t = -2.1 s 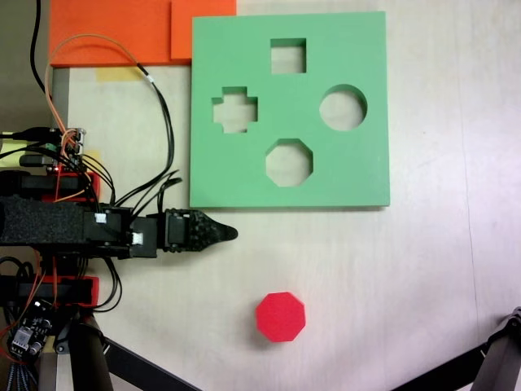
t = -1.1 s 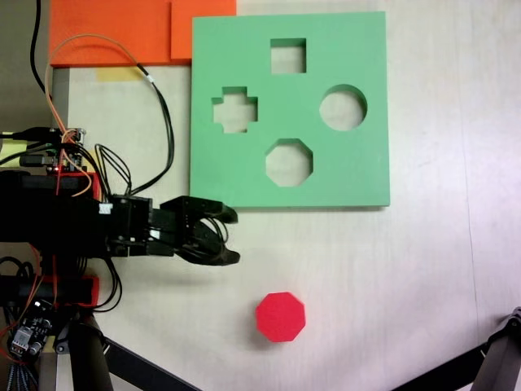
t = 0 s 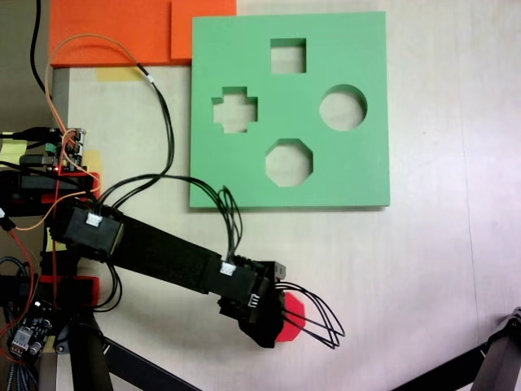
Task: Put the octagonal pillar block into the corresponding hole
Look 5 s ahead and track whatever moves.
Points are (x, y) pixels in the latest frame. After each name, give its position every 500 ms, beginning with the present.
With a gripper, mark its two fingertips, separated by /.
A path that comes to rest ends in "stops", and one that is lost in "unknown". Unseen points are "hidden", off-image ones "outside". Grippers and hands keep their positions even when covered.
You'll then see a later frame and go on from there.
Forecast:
red octagonal block: (280, 317) (280, 317) (281, 317) (283, 299) (286, 232) (289, 166) (287, 159) (285, 151) stops
gripper: (274, 343)/(275, 291) (273, 355)/(273, 302) (278, 354)/(275, 303) (271, 345)/(270, 299) (284, 258)/(280, 213) (289, 185)/(279, 143) (288, 172)/(275, 132) (288, 169)/(275, 129) (289, 170)/(270, 133) (283, 181)/(267, 143) (285, 189)/(264, 153)

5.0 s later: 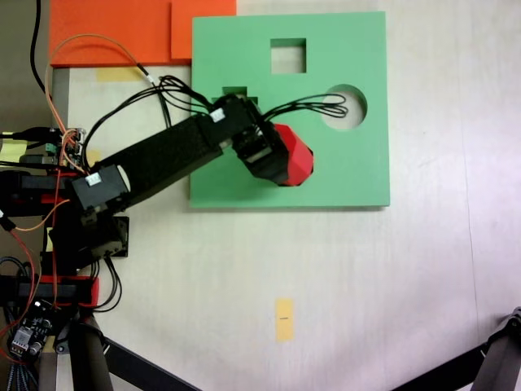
gripper: (285, 189)/(264, 153) (295, 187)/(267, 157) (294, 187)/(263, 158) (283, 195)/(252, 167) (288, 197)/(257, 168) (295, 195)/(268, 163) (295, 196)/(269, 163) (289, 198)/(265, 164) (287, 196)/(264, 159) (287, 191)/(264, 155) (292, 180)/(266, 146)

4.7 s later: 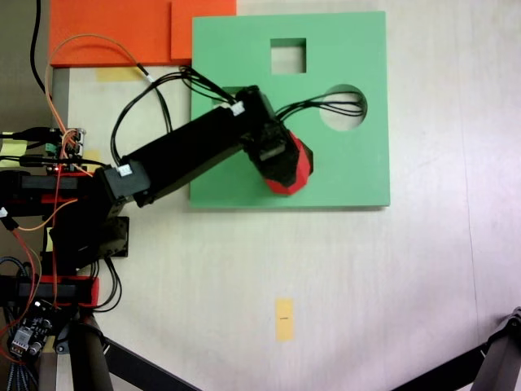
gripper: (287, 186)/(263, 151) (297, 172)/(268, 142) (302, 167)/(271, 139) (305, 168)/(272, 143) (304, 186)/(270, 151) (255, 221)/(223, 209) (253, 241)/(222, 235) (239, 241)/(216, 237) (235, 216)/(215, 218) (236, 243)/(217, 239) (236, 243)/(217, 239)

